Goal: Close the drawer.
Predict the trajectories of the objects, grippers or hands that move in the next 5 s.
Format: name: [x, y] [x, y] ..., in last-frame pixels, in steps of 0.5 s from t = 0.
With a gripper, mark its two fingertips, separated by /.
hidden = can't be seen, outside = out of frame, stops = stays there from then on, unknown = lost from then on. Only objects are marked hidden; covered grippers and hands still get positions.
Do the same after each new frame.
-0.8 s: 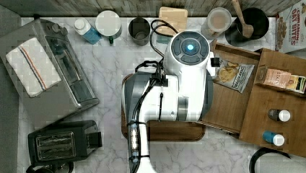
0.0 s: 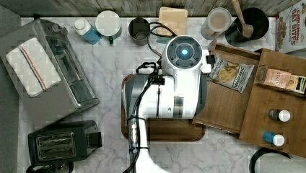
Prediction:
wooden drawer with black handle: [226, 88] [226, 88] [226, 88] [226, 88] [226, 88] [226, 88] [227, 89] [229, 89] [238, 91] [253, 95] [270, 99]
gripper: [176, 75]/[172, 72] [176, 69]/[172, 67] [179, 73]/[175, 73] [175, 68]/[171, 68] [175, 71]/[171, 70] [183, 71]/[180, 70] [189, 72]/[185, 72] [191, 73]/[188, 73] [199, 77]/[195, 77] [221, 82]/[217, 82] [238, 86]/[234, 85]

